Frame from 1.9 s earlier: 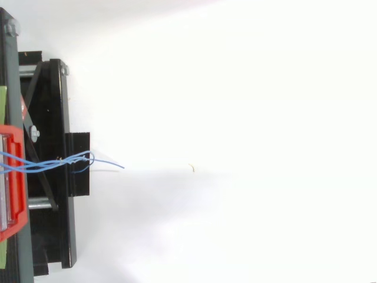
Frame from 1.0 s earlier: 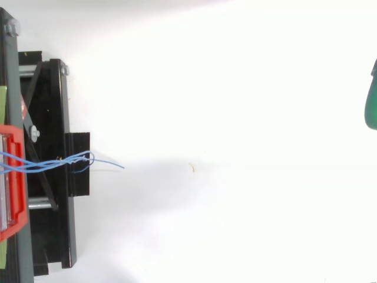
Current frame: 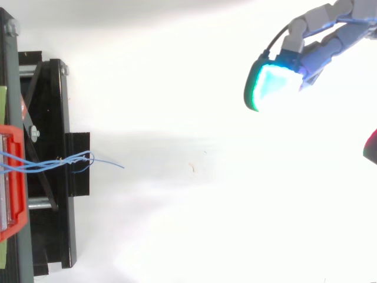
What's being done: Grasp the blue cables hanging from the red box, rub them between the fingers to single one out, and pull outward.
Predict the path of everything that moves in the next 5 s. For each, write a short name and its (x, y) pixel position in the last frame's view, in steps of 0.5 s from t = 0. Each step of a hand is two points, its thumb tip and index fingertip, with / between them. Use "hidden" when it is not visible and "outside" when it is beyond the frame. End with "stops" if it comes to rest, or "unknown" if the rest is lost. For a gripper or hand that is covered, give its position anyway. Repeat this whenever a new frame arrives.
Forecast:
robot hand with glowing fingertips: (362, 146)/(266, 112) (303, 135)/(220, 108) (241, 128)/(176, 99) (190, 140)/(141, 104) (143, 161)/(107, 120) (117, 178)/(83, 134) (114, 185)/(80, 139) (115, 181)/(82, 136) (110, 175)/(81, 132) (75, 172)/(55, 136) (65, 175)/(54, 153)

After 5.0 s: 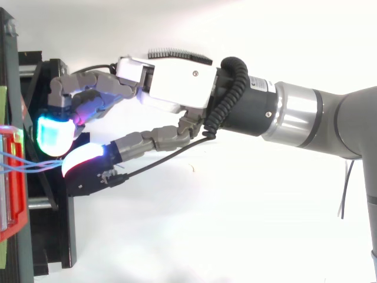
blue cable: (52, 162) (52, 162) (53, 163) (55, 165) (56, 165) (61, 164) (69, 163) (72, 167) (73, 168) (75, 170) (76, 171)
pair of blue cables: (59, 163) (59, 164) (60, 165) (62, 168) (63, 168) (67, 168) (74, 167) (76, 170) (79, 172) (81, 174) (84, 176)
robot hand with glowing fingertips: (65, 175)/(54, 153) (64, 182)/(52, 160) (64, 187)/(51, 167) (61, 183)/(55, 178) (64, 183)/(58, 179) (76, 182)/(71, 179) (100, 180)/(92, 174) (113, 187)/(98, 177) (114, 191)/(101, 179) (112, 193)/(104, 182) (111, 194)/(106, 183)

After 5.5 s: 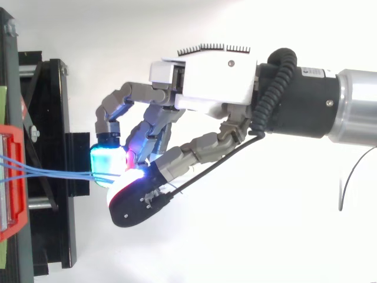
pair of blue cables: (86, 177) (86, 181) (87, 182) (87, 182) (87, 184) (86, 187) (86, 186) (85, 186) (85, 185) (85, 185) (90, 188)
robot hand with glowing fingertips: (110, 196)/(108, 185) (111, 204)/(109, 190) (120, 210)/(109, 190) (102, 196)/(107, 189) (106, 196)/(107, 189) (115, 209)/(107, 190) (105, 194)/(106, 189) (103, 190)/(105, 187) (106, 199)/(104, 189) (112, 207)/(104, 189) (108, 201)/(108, 189)

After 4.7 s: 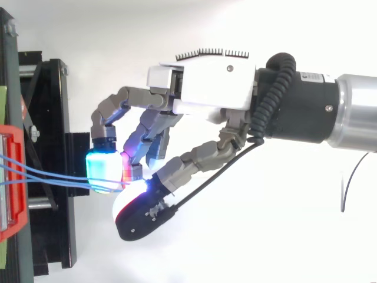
pair of blue cables: (86, 186) (93, 190) (87, 189) (87, 190) (50, 178) stops
robot hand with glowing fingertips: (115, 210)/(104, 189) (103, 195)/(110, 189) (102, 194)/(108, 189) (119, 208)/(107, 191) (102, 198)/(106, 190) (98, 189)/(108, 188) (94, 183)/(107, 187) (97, 188)/(109, 187) (100, 192)/(110, 188) (103, 195)/(111, 188) (104, 193)/(111, 188)

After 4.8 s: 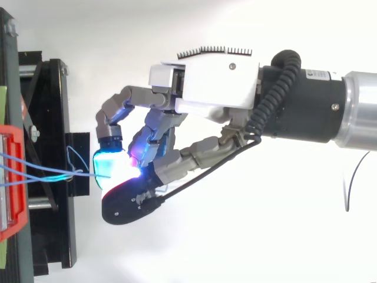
blue cable: (84, 175) (84, 175) (90, 165) (99, 150) (108, 136) (112, 130) stops
robot hand with glowing fingertips: (104, 193)/(111, 187) (104, 193)/(111, 188) (126, 185)/(133, 180) (164, 172)/(165, 168) (202, 158)/(196, 156) (217, 152)/(208, 151) stops

